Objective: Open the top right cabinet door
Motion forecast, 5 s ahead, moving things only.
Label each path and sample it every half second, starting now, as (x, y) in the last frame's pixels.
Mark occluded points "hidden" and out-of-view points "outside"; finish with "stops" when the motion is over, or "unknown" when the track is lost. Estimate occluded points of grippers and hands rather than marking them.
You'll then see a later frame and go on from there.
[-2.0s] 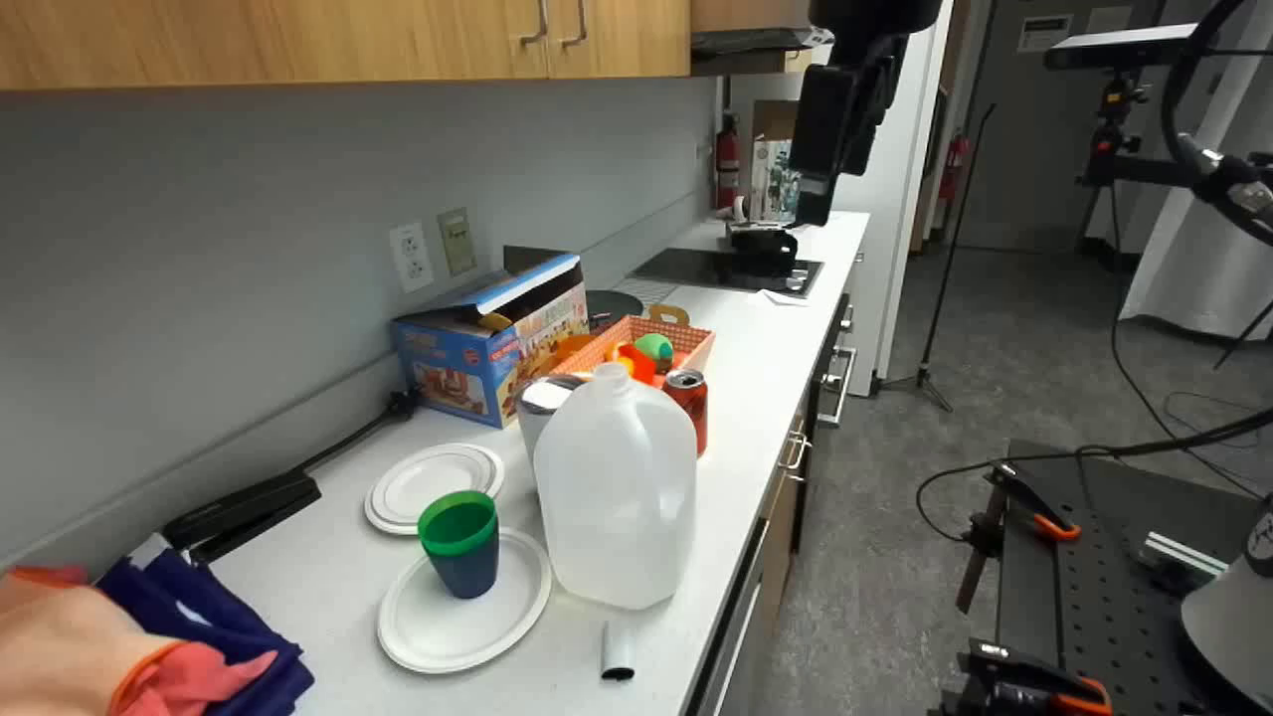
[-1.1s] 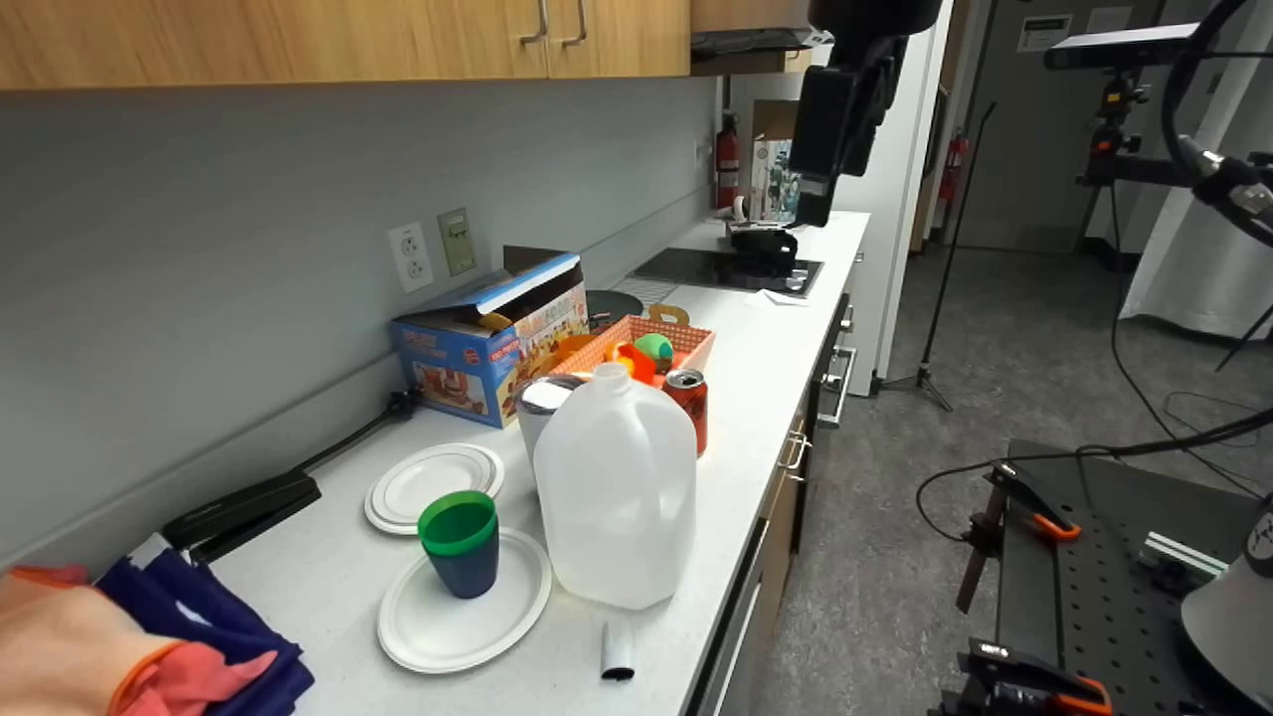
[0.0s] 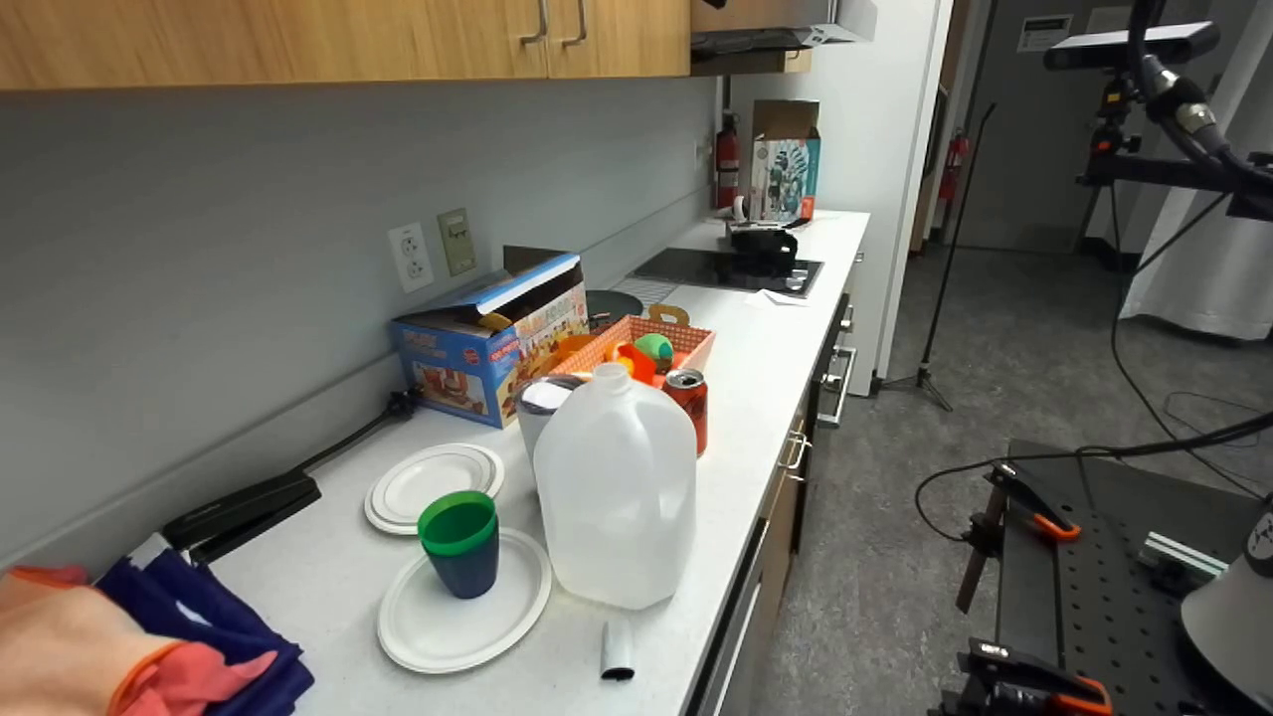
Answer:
wooden cabinet door: (619, 38) (619, 38) (619, 38) (619, 38) (619, 38) (619, 38) (624, 38) (636, 38) (658, 37) (705, 36) (747, 36)

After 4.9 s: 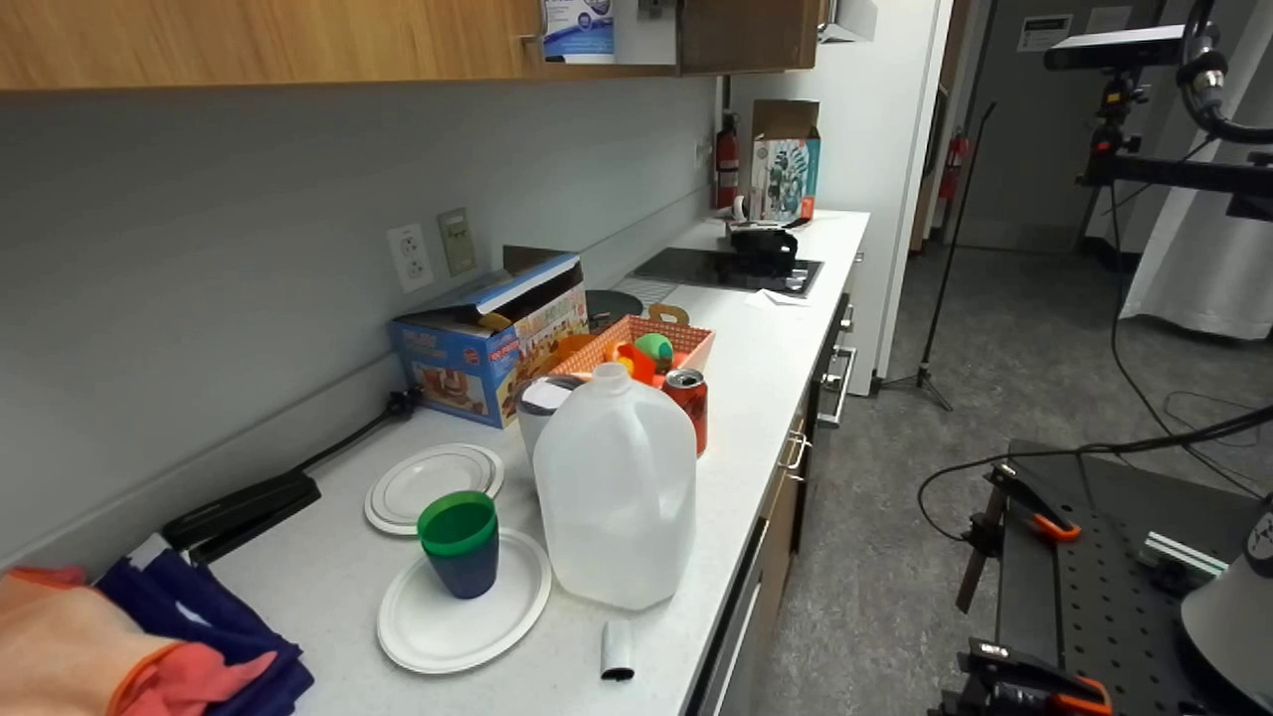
wooden cabinet door: (748, 36) (746, 36) (746, 36) (746, 36) (767, 35) (787, 34) (802, 34) (817, 34) stops

